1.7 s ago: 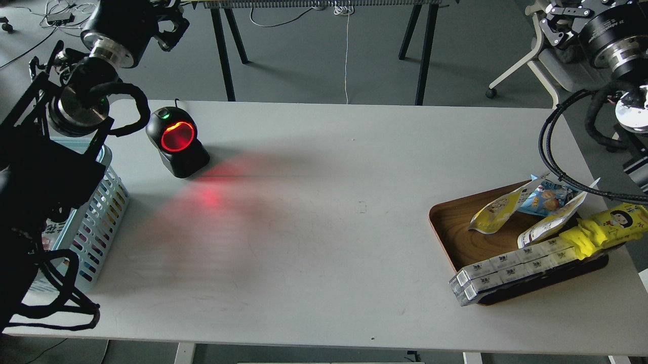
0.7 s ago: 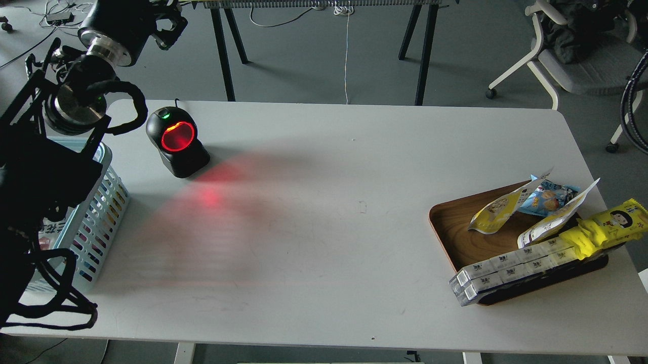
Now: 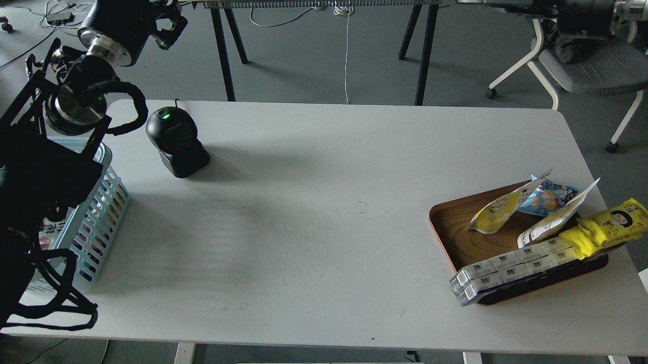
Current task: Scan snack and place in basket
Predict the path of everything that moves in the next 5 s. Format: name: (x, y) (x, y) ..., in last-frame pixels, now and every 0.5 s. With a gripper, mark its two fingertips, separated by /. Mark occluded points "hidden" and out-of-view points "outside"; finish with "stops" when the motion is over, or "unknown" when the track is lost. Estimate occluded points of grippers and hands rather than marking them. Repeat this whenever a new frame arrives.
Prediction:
yellow and white snack pouch: (504, 207) (504, 208) (503, 208) (506, 206) (505, 204) (497, 206) (493, 211) (488, 213) (476, 196) (451, 183) (381, 189)
robot's left gripper: outside outside outside outside/(208, 3) stops
robot's right gripper: outside/(490, 3) (447, 67)/(481, 41) (503, 175)/(524, 133) (536, 199)/(550, 167) (523, 192)/(537, 162) (509, 193)/(521, 161) (505, 200)/(516, 168) (507, 196)/(507, 194) (502, 176)/(502, 175) (461, 157)/(461, 157) (380, 168)/(380, 168)

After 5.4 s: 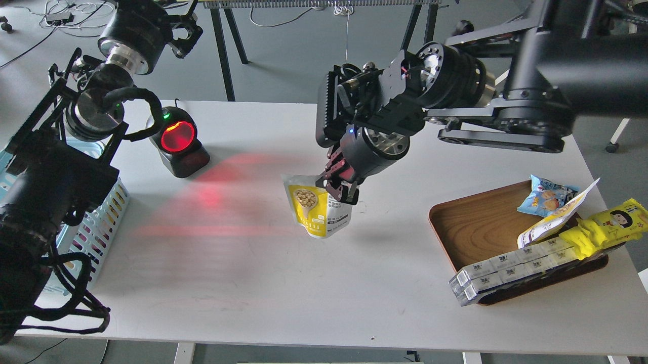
yellow and white snack pouch: (319, 204) (293, 216) (297, 209) (303, 212) (312, 217) stops
robot's left gripper: outside/(202, 6) outside/(197, 10) outside/(199, 13) outside/(198, 13) outside/(194, 14) outside/(190, 13) outside/(199, 4) outside/(212, 14) (311, 62)/(274, 44) (320, 163)/(299, 122) (314, 214)/(301, 177)
robot's right gripper: (325, 182)/(325, 182) (292, 196)/(292, 196) (297, 192)/(297, 192) (299, 196)/(300, 193) (297, 205)/(298, 186) (306, 185)/(315, 134) (377, 36)/(409, 29) outside outside (614, 9)/(556, 42) (616, 5)/(558, 39)

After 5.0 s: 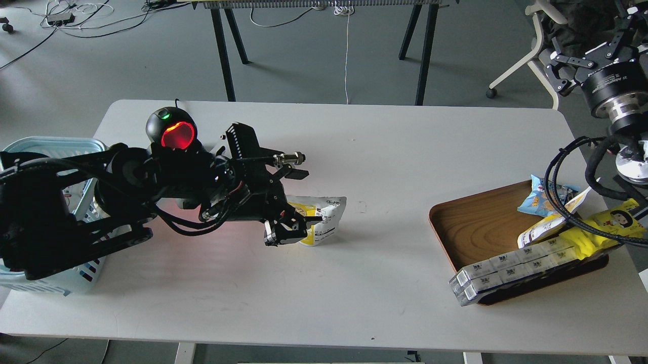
yellow and white snack pouch: (312, 217) (312, 217) (313, 215) (275, 194) (236, 172) (215, 161) (212, 159) (205, 155) (208, 160) (206, 163) (194, 160)
robot's left gripper: (314, 214)/(300, 176) (322, 205)/(316, 189) (314, 198)/(313, 198) (297, 182)/(297, 182) (235, 147)/(235, 147) (209, 136)/(209, 136) (208, 136)/(208, 136) (198, 132)/(198, 132) (200, 136)/(200, 136) (206, 144)/(206, 144) (193, 138)/(193, 138)
robot's right gripper: (616, 5)/(558, 38) (616, 5)/(558, 38) (617, 6)/(559, 39) (617, 4)/(559, 38) outside/(570, 34) (638, 0)/(577, 35) (638, 1)/(578, 35) outside/(584, 34) outside/(590, 31) stops

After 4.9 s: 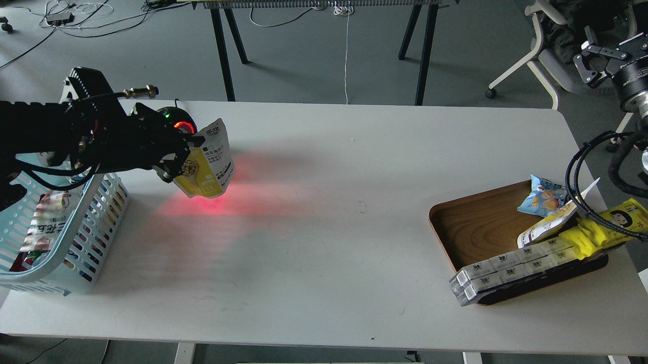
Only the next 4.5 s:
yellow and white snack pouch: (202, 162) (147, 149) (37, 153) (26, 198) (40, 211) stops
robot's left gripper: (195, 138)/(195, 138) (133, 122)/(133, 122) outside outside (9, 174)/outside outside outside outside outside outside
robot's right gripper: outside/(592, 27) outside/(588, 29) outside/(584, 29) outside/(584, 28) outside/(592, 27) outside outside outside outside outside

